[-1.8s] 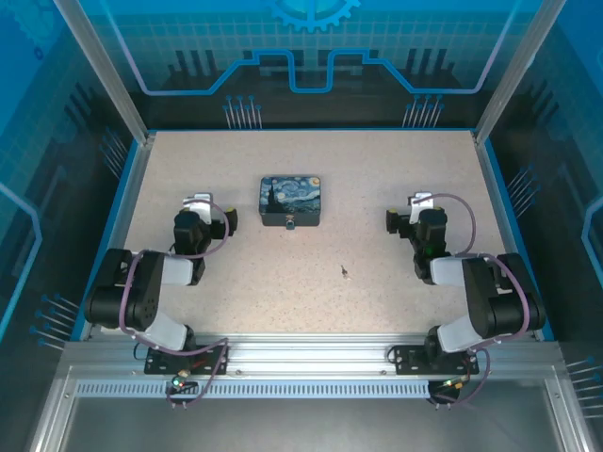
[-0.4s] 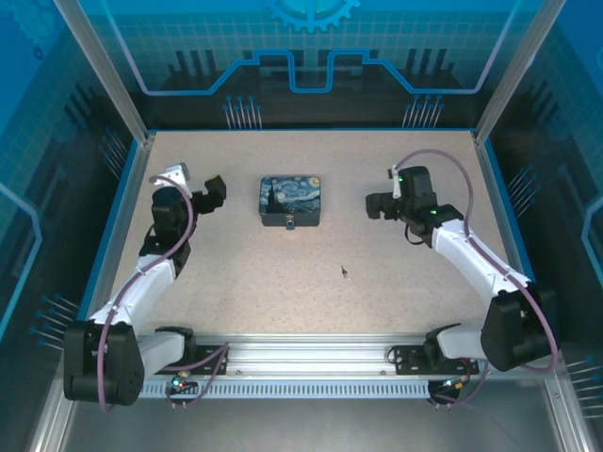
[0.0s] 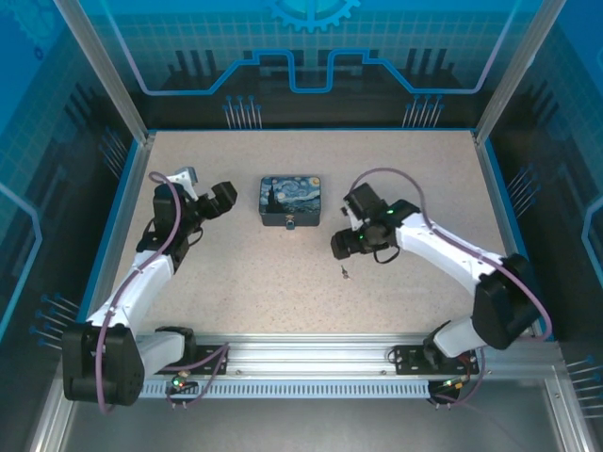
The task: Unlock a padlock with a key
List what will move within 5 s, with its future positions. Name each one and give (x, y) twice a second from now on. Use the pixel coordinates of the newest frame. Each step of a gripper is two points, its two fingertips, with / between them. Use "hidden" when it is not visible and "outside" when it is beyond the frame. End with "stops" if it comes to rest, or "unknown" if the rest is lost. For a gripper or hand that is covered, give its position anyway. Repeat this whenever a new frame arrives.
small metal key: (345, 272) (345, 272) (345, 272) hidden hidden (329, 201) (328, 195) (334, 195) hidden hidden hidden
robot's left gripper: (200, 196)/(228, 186) (203, 195)/(230, 184) (203, 195)/(230, 184) (203, 195)/(230, 184) (222, 185)/(246, 179) (271, 177)/(286, 173) (305, 179)/(309, 166) (333, 207)/(331, 193) (302, 193)/(300, 178) (283, 192)/(292, 178) (279, 198)/(289, 185)
robot's right gripper: (340, 248)/(365, 243) (338, 271)/(350, 268) (340, 273)/(348, 271) (344, 272)/(345, 272) (346, 256)/(346, 256) (328, 207)/(328, 207) (333, 181)/(333, 181) (330, 188)/(330, 188) (349, 205)/(349, 205) (345, 234)/(345, 234) (355, 247)/(361, 246)

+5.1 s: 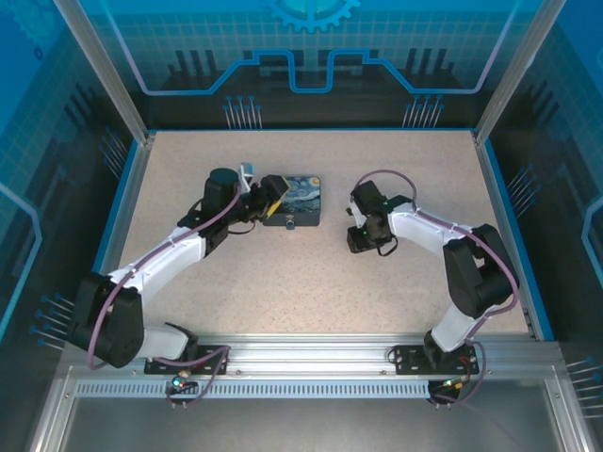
small metal key: hidden hidden (355, 247) (356, 245) (356, 242) hidden (342, 214) (341, 197) (334, 193) stops
robot's left gripper: (276, 197)/(287, 184) (268, 194)/(280, 180) (267, 194)/(280, 180) (267, 194)/(280, 180) (266, 192)/(281, 181) (279, 193)/(294, 186) (307, 193)/(319, 191) (326, 196)/(338, 201) (332, 198)/(342, 203) (336, 198)/(339, 199) (338, 199)/(338, 199)
robot's right gripper: (355, 246)/(364, 244) (351, 245)/(360, 242) (351, 245)/(358, 243) (354, 246)/(357, 245) (354, 241)/(354, 241) (348, 222)/(348, 222) (342, 202)/(342, 202) (342, 187)/(342, 187) (337, 183)/(337, 183) (334, 186)/(334, 186) (335, 184)/(339, 185)

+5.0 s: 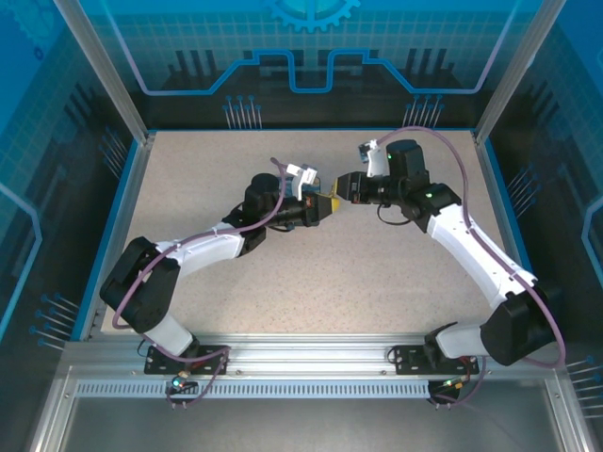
small metal key: (332, 194) (332, 194) (332, 194) (329, 194) (318, 194) (308, 196) (305, 198) (305, 199) (314, 198) (310, 209) (311, 218)
robot's left gripper: (338, 199)/(338, 199) (338, 199)/(338, 199) (337, 199)/(338, 199) (295, 178)/(304, 181) (289, 173)/(297, 169) (306, 185)/(311, 180) (311, 186)/(314, 182) (313, 185)/(313, 185) (311, 193)/(311, 193) (304, 206)/(304, 206) (303, 216)/(304, 216)
robot's right gripper: (335, 184)/(339, 185) (333, 189)/(338, 189) (332, 192)/(332, 192) (340, 190)/(340, 190) (322, 190)/(322, 190) (315, 187)/(315, 187) (317, 187)/(317, 187) (318, 187)/(318, 187) (322, 205)/(334, 183) (333, 214)/(339, 195) (318, 227)/(319, 212)

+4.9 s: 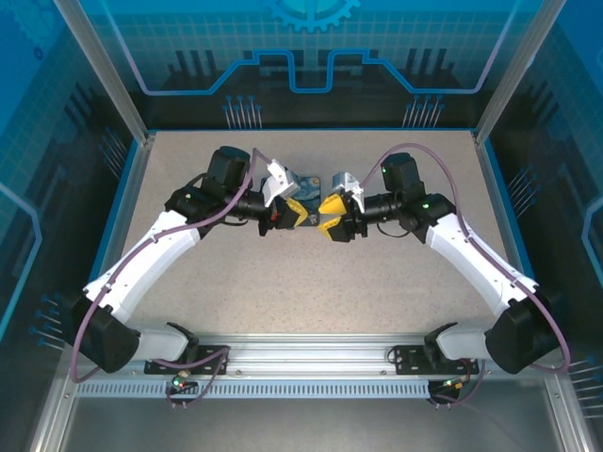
small metal key: (311, 218) (310, 218) (309, 218) (314, 215) (327, 212) (335, 206) (342, 200) (351, 198) (363, 204) (368, 208) (369, 210)
robot's left gripper: (304, 215)/(304, 215) (303, 215)/(303, 216) (303, 216)/(303, 216) (297, 199)/(304, 216) (266, 209)/(281, 214) (273, 226)/(290, 226) (277, 229)/(299, 231) (277, 231)/(298, 234) (276, 230)/(297, 234) (280, 227)/(297, 230) (278, 223)/(294, 225)
robot's right gripper: (319, 227)/(321, 211) (314, 224)/(314, 214) (313, 219)/(313, 217) (315, 217)/(315, 217) (332, 211)/(332, 211) (334, 196)/(334, 196) (343, 196)/(343, 196) (358, 199)/(358, 199) (370, 208)/(370, 208) (374, 208)/(374, 208) (375, 213)/(375, 213)

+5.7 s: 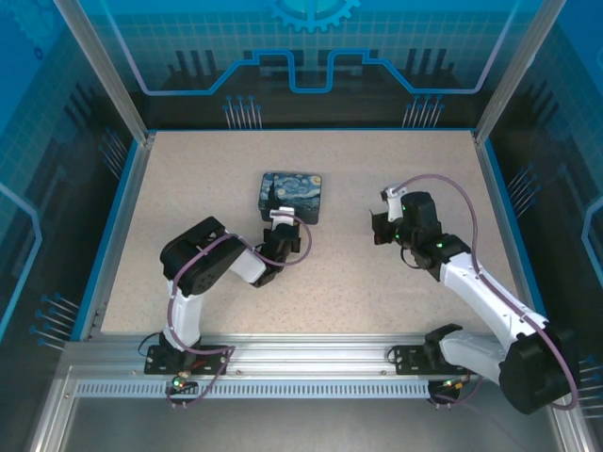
small metal key: (371, 214) (374, 218) (368, 234) (348, 241) (333, 233) (319, 224) (314, 220) stops
robot's left gripper: (282, 221)/(290, 222) (283, 222)/(290, 223) (289, 223)/(295, 223) (296, 224)/(301, 223) (301, 214)/(305, 212) stops
robot's right gripper: (376, 216)/(376, 216) (379, 221)/(379, 221) (372, 238)/(372, 238) (352, 244)/(352, 244) (324, 240)/(324, 240) (318, 227)/(318, 227) (318, 221)/(318, 221) stops

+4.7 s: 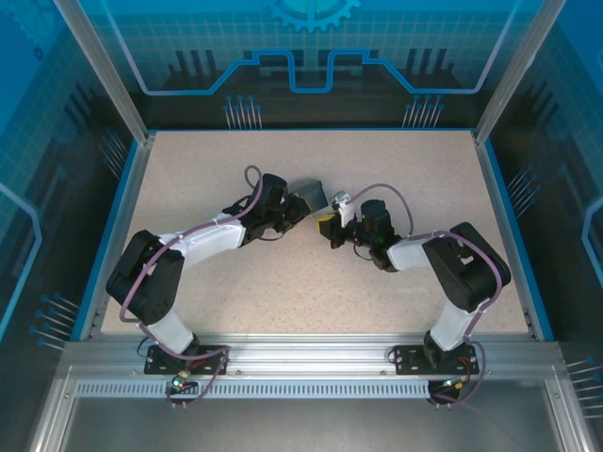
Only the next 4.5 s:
small metal key: (314, 218) (312, 216) (310, 214) (309, 213) (311, 220) (306, 219) (300, 216) stops
Starry Night tin box: (296, 202) (296, 202) (293, 200) (290, 199) (284, 199) stops
robot's left gripper: (302, 210)/(306, 208) (302, 210)/(306, 207) (301, 208)/(304, 205) (298, 207)/(301, 204) (289, 209)/(292, 206) stops
robot's right gripper: (317, 220)/(317, 220) (316, 217)/(316, 217) (314, 215)/(314, 215) (311, 214)/(311, 214) (315, 217)/(315, 217) (309, 220)/(309, 220) (303, 218)/(303, 218) stops

